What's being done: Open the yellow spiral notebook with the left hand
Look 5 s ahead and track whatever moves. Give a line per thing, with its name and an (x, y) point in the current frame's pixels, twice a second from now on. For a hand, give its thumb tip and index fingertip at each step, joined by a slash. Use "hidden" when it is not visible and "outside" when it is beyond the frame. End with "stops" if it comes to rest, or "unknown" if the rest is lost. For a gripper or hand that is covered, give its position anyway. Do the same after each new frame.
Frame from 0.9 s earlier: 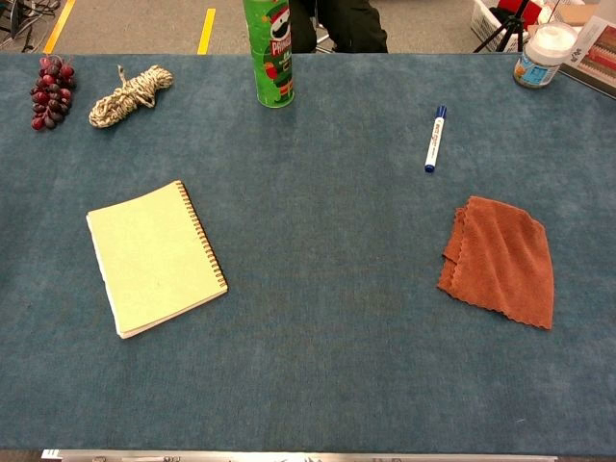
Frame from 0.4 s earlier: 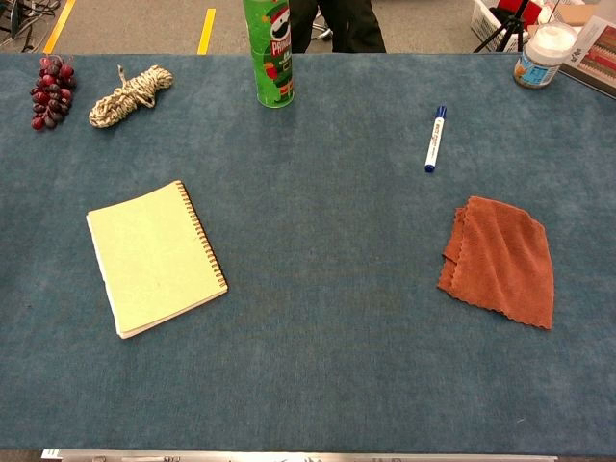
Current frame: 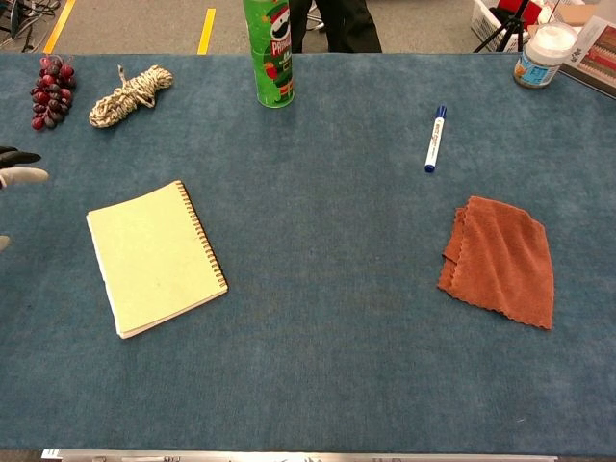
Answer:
yellow spiral notebook: (155, 257) (155, 257) (155, 257) (159, 256) (173, 253) (190, 247) (197, 247) (179, 244) (111, 237) (108, 245) (127, 240)
left robot hand: (9, 240)/(48, 175) (64, 267)/(110, 214) (92, 277)/(140, 230) (106, 279)/(152, 234) (125, 278)/(163, 238) (146, 274)/(168, 247) (158, 266)/(170, 261) (131, 241)/(145, 239) (68, 211)/(82, 214) (107, 205)/(120, 213) (178, 211)/(193, 219)

